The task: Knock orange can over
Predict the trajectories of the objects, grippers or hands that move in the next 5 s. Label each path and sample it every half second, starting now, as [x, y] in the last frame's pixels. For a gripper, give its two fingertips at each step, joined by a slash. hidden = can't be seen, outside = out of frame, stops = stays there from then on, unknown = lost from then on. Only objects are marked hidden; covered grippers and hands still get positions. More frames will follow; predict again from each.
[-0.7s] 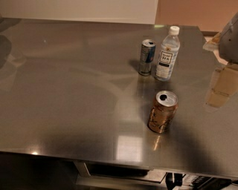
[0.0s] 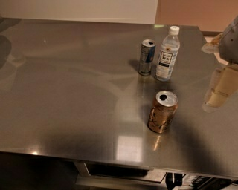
orange soda can: [163, 112] [163, 112] [163, 112] [163, 112] [163, 112] [163, 110] [165, 103] [165, 103] [168, 102] [173, 102] [174, 102]
robot gripper: [207, 109]/[203, 49] [196, 119]/[193, 60] [184, 129]/[184, 70] [174, 137]/[175, 79] [164, 129]/[166, 89] [157, 118]/[160, 96] [158, 109]/[163, 87] [158, 109]/[162, 86] [164, 110]/[166, 87] [169, 112]/[171, 89] [170, 112]/[171, 90]

